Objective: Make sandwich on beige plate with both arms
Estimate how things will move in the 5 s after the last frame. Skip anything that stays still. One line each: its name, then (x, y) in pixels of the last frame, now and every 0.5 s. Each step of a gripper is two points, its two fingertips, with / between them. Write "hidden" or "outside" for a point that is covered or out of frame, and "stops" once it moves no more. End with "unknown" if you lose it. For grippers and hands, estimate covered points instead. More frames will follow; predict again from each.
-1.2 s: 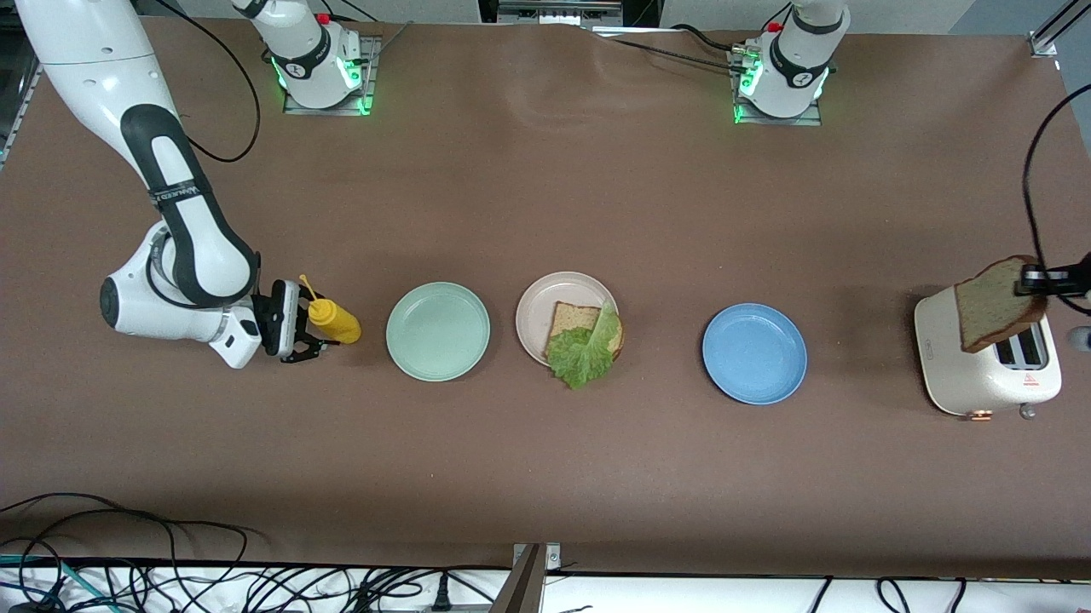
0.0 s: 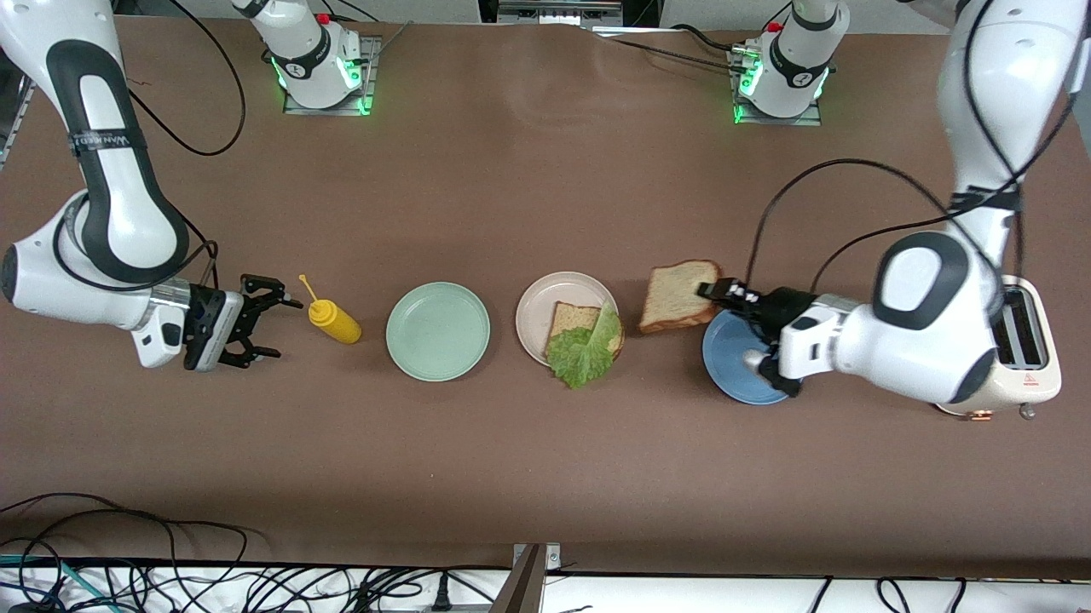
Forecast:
bread slice: (680, 295) (585, 311) (578, 323) stops
robot's left gripper: (698, 287)/(700, 289) (591, 308)/(594, 310) (595, 319)/(597, 321) (590, 318)/(609, 331) (611, 296)/(641, 317) (690, 286)/(730, 314) (767, 269)/(827, 294) (837, 236)/(904, 253) (849, 222)/(918, 238) stops
robot's right gripper: (277, 351)/(298, 307) (239, 340)/(274, 306) (226, 314)/(272, 296) (204, 251)/(256, 242) (174, 220)/(229, 214) (131, 222)/(185, 222) (127, 221)/(182, 220) (119, 221)/(176, 221) (90, 234)/(149, 238) (98, 229)/(160, 236) (123, 210)/(188, 217)

